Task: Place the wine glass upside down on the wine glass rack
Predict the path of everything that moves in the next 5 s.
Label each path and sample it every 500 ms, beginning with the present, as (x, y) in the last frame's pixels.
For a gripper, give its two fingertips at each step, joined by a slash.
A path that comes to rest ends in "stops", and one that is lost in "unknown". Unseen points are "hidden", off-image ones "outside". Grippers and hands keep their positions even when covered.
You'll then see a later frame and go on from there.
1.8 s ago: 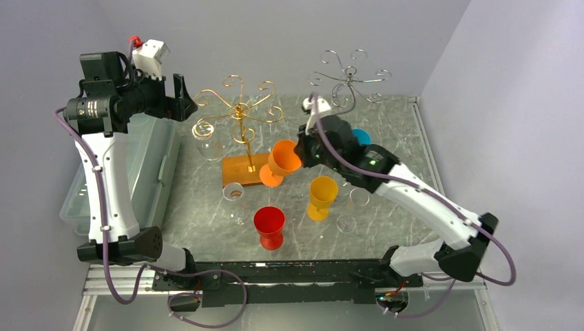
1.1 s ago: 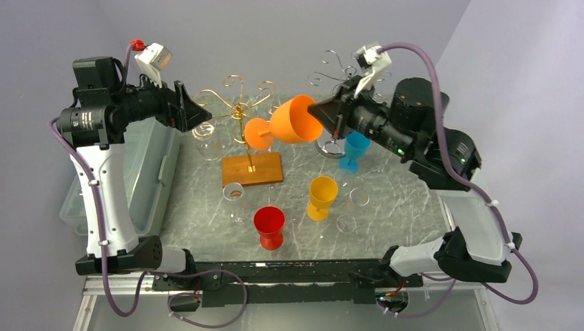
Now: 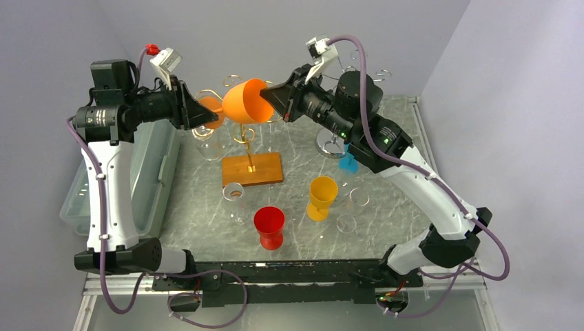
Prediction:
orange wine glass: (240, 103) (236, 111) (232, 124) (230, 132) (238, 135) (255, 140) (262, 141) (261, 143) (255, 147) (250, 150) (256, 153)
robot's left gripper: (213, 112)/(218, 116) (208, 93)/(208, 93) (204, 95)/(204, 95) (204, 97)/(204, 97) (202, 90)/(211, 110) (192, 79)/(213, 109) (183, 91)/(204, 105) (180, 96)/(201, 108) stops
robot's right gripper: (262, 91)/(262, 91) (272, 119)/(295, 103) (264, 116)/(286, 96) (234, 158)/(250, 137) (230, 158)/(241, 144) (267, 169)/(281, 155) (267, 167)/(283, 154) (263, 163)/(279, 151) (257, 167)/(272, 154) (253, 171)/(266, 157) (259, 175)/(272, 159)

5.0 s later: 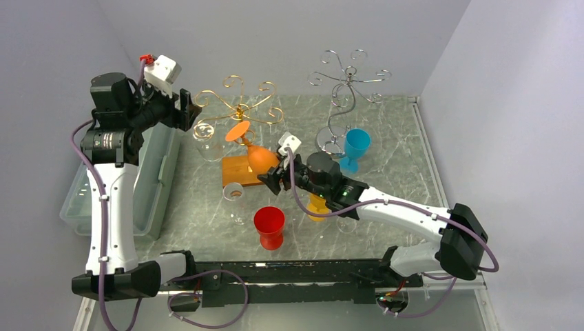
orange wine glass: (256, 154) (261, 155) (269, 151) (259, 150) (254, 152) (256, 154) stops
robot's left gripper: (179, 96)/(201, 108) (179, 98)/(201, 110) (179, 99)/(200, 110) (179, 99)/(200, 110) (179, 99)/(201, 110) (180, 99)/(201, 110) (180, 99)/(202, 110) (180, 99)/(202, 110) (181, 99)/(202, 109) (193, 93)/(212, 103) (209, 91)/(226, 103)
robot's right gripper: (259, 174)/(272, 159) (262, 175)/(275, 160) (268, 172)/(282, 158) (258, 170)/(271, 156) (251, 170)/(263, 153) (252, 171)/(264, 154) (258, 171)/(270, 155) (255, 168)/(268, 151) (252, 167)/(263, 149) (251, 163)/(262, 146) (256, 166)/(267, 149)

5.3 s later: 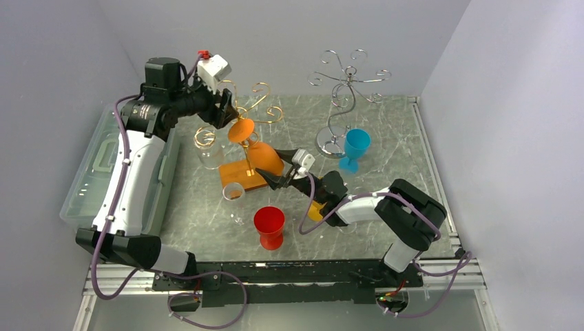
orange wine glass: (260, 153) (257, 148) (255, 151) (256, 150) (257, 152) (255, 153) (251, 150) (250, 145) (253, 144) (261, 154) (261, 160)
robot's left gripper: (222, 100)/(238, 114) (219, 103)/(233, 116) (224, 109)/(237, 122) (225, 110)/(236, 123) (231, 111)/(241, 124) (234, 113)/(243, 125) (237, 115)/(246, 128) (240, 119)/(248, 132) (239, 122)/(247, 134) (239, 122)/(247, 134) (232, 115)/(245, 132)
robot's right gripper: (256, 167)/(268, 150) (254, 162)/(265, 145) (251, 165)/(261, 147) (251, 164)/(262, 146) (253, 166)/(264, 148) (250, 167)/(259, 149) (246, 168)/(256, 147) (239, 157)/(250, 137) (241, 161)/(255, 137) (251, 169)/(266, 144) (265, 170)/(280, 142)

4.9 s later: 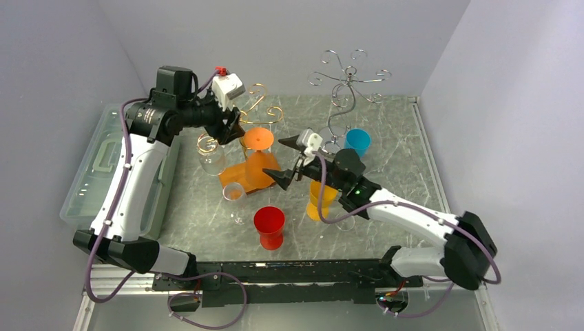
orange wine glass: (261, 160) (260, 160) (260, 158) (260, 156) (249, 154) (245, 150) (241, 145) (234, 146) (226, 147) (227, 145) (228, 143)
clear wine glass: (212, 156) (212, 156) (212, 156) (211, 156) (204, 148) (205, 139) (204, 128) (201, 122) (199, 120) (203, 116) (206, 113)
robot's left gripper: (234, 117)/(245, 133) (207, 87)/(230, 108) (182, 104)/(203, 116) (187, 114)/(201, 122) (189, 107)/(202, 115) (196, 96)/(208, 104) (203, 87)/(214, 95) (211, 82)/(221, 90) (219, 78)/(228, 86) (224, 73)/(233, 83) (216, 62)/(236, 83)
robot's right gripper: (263, 168)/(278, 141) (277, 129)/(295, 104) (269, 90)/(288, 77) (266, 99)/(279, 91) (269, 110)/(275, 107) (272, 111)/(276, 109) (272, 112)/(275, 111) (267, 118)/(270, 116) (259, 125)/(263, 123) (257, 128)/(263, 125) (259, 129)/(269, 124)

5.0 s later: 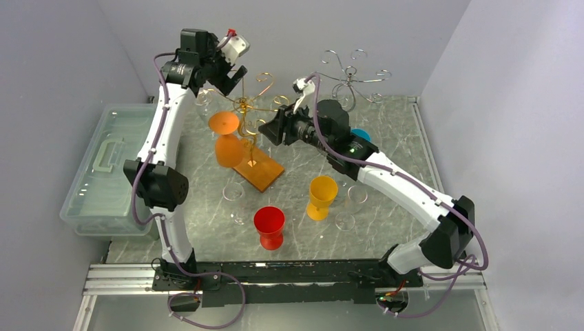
clear ribbed wine glass: hidden hidden hidden hidden hidden hidden hidden hidden hidden (336, 127) (297, 115)
robot's left gripper: (216, 62)/(236, 83) (207, 58)/(228, 81) (203, 63)/(225, 85) (194, 49)/(221, 70) (199, 74)/(225, 93) (203, 81)/(228, 100) (205, 83)/(229, 101) (204, 83)/(228, 102) (204, 83)/(228, 102) (210, 88)/(232, 107) (228, 102)/(245, 123)
robot's right gripper: (259, 129)/(269, 124) (262, 130)/(273, 124) (261, 137)/(273, 131) (299, 125)/(313, 122) (346, 157)/(356, 158) (347, 171)/(359, 172) (348, 170)/(360, 172) (348, 168)/(358, 169) (349, 176)/(351, 177) (349, 125)/(352, 125) (302, 105)/(304, 104)

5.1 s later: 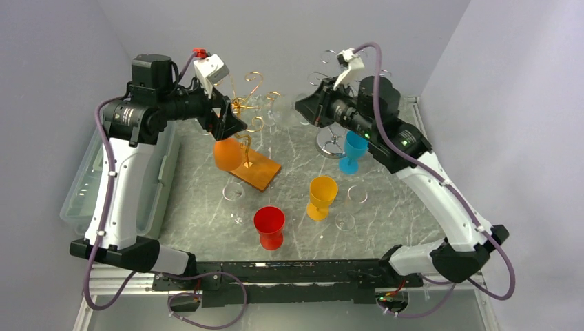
clear ribbed wine glass: (287, 112) (270, 113) (260, 113) (251, 114) (246, 118) (242, 130) (243, 130) (253, 129) (278, 129) (295, 132) (285, 135)
robot's left gripper: (231, 104)/(247, 125) (242, 109)/(255, 125) (250, 116)/(252, 118) (239, 102)/(239, 103) (232, 98)/(232, 99) (236, 103)/(236, 105) (237, 102)/(237, 103) (233, 87)/(241, 117) (219, 72)/(237, 112) (214, 84)/(236, 115) (226, 88)/(246, 117)
robot's right gripper: (295, 104)/(297, 103) (278, 103)/(280, 102) (271, 107)/(273, 106) (280, 124)/(300, 109) (266, 125)/(282, 107) (243, 145)/(256, 126) (234, 151)/(249, 133) (243, 151)/(255, 136) (274, 147)/(289, 133) (287, 150)/(302, 138) (278, 153)/(290, 139)

